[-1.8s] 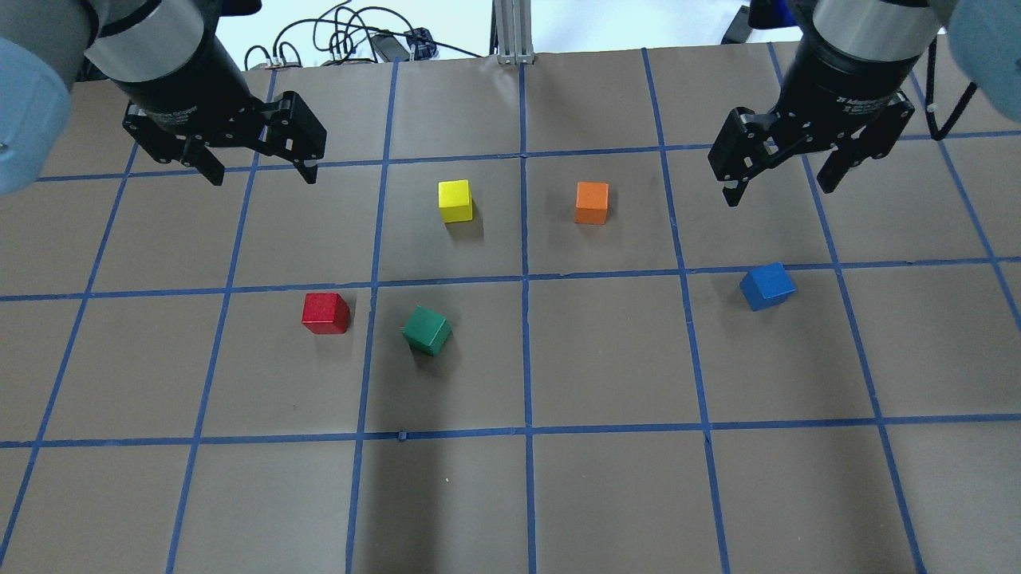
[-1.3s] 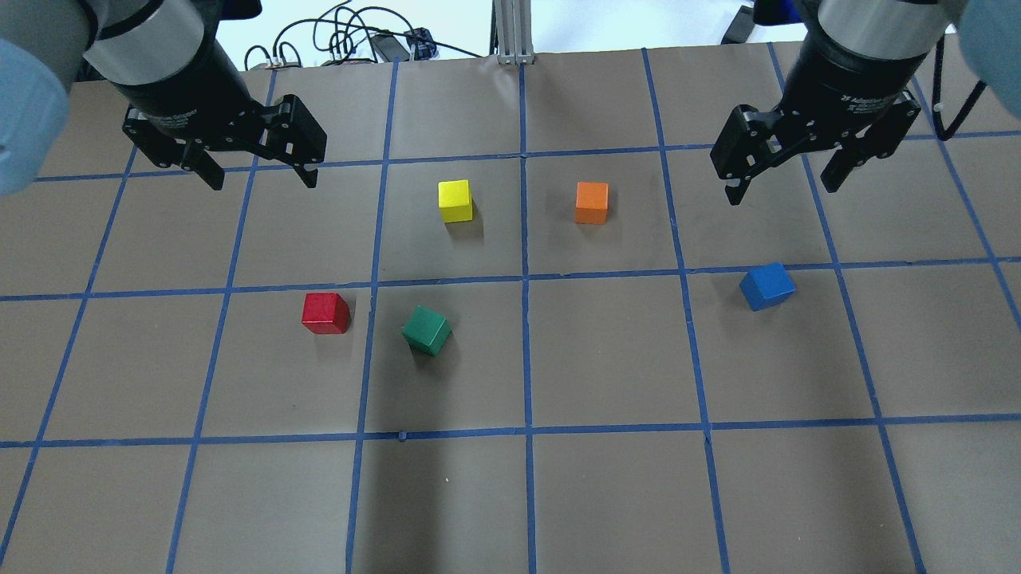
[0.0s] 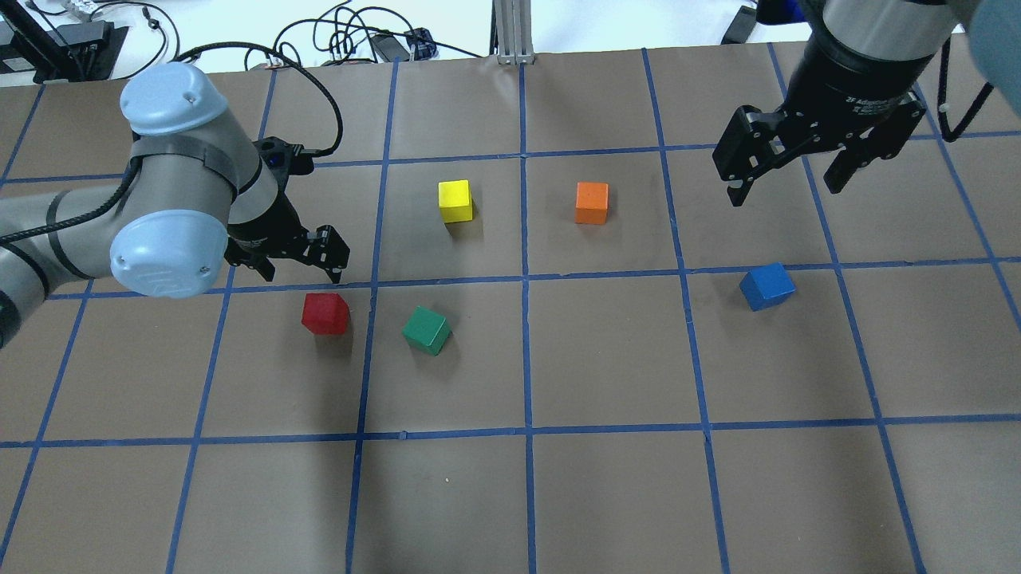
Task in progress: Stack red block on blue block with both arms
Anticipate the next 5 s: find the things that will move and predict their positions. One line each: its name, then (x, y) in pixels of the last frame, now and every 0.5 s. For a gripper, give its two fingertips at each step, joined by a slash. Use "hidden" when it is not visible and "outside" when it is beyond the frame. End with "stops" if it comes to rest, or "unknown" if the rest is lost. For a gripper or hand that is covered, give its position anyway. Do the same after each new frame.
red block: (325, 312) (325, 312) (325, 313) (325, 305) (356, 282) (453, 265) (516, 284) (526, 288) stops
robot's left gripper: (273, 275)/(335, 276) (297, 299)/(352, 301) (298, 304)/(352, 305) (311, 307)/(343, 306) (327, 272)/(361, 269) (437, 260)/(471, 255) (504, 283)/(537, 278) (497, 275)/(544, 270) (400, 195)/(463, 190) (289, 125)/(367, 129) (267, 144)/(348, 149)
robot's right gripper: (736, 198)/(825, 187) (736, 200)/(825, 189) (737, 201)/(825, 189) (737, 200)/(826, 189) (738, 200)/(827, 189) (739, 200)/(828, 189) (737, 204)/(825, 193) (735, 209)/(823, 198) (732, 210)/(818, 198) (689, 188)/(766, 178) (591, 190)/(658, 184)

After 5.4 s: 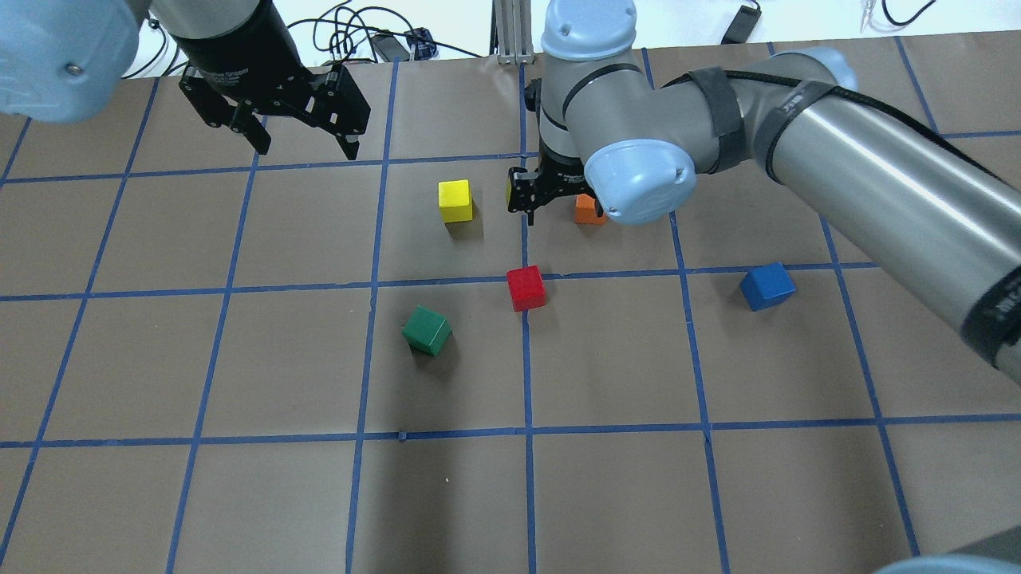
red block: (526, 287) (526, 287) (526, 287) (527, 287) (527, 285) (568, 236) (639, 219) (719, 231) (792, 244) (782, 267) (780, 273)
robot's right gripper: (535, 218)/(597, 210) (510, 245)/(568, 237) (497, 269)/(553, 259) (504, 291)/(559, 281) (510, 288)/(547, 281) (529, 246)/(564, 241) (649, 198)/(688, 197) (747, 216)/(784, 211) (776, 244)/(809, 235) (768, 266)/(800, 256) (766, 274)/(798, 264)

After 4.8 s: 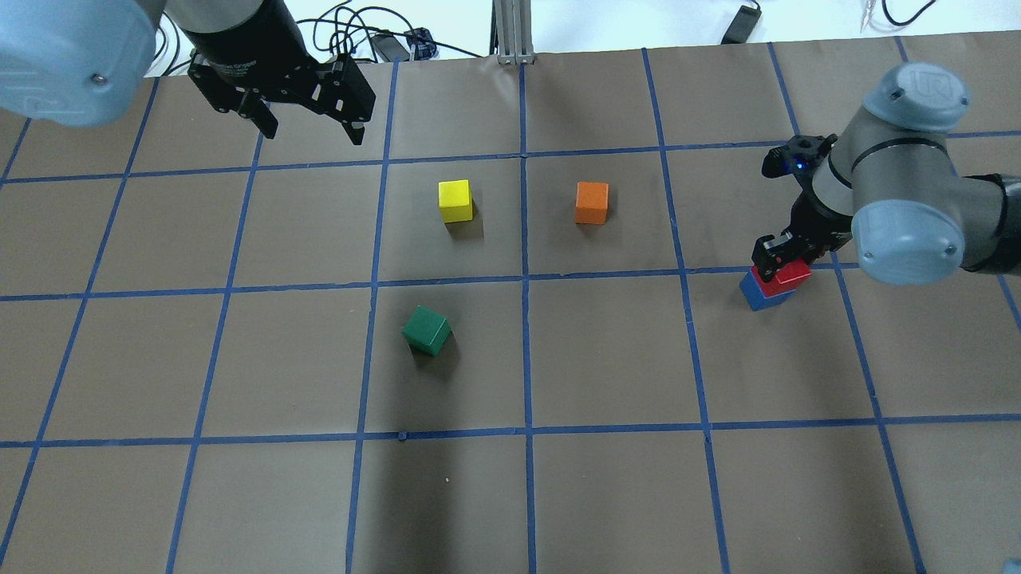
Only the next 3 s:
robot's right gripper: (766, 272)/(798, 263) (764, 274)/(799, 264) (764, 257)/(820, 241) (800, 215)/(865, 201) (779, 194)/(862, 188) (709, 213)/(796, 207) (703, 213)/(790, 208)

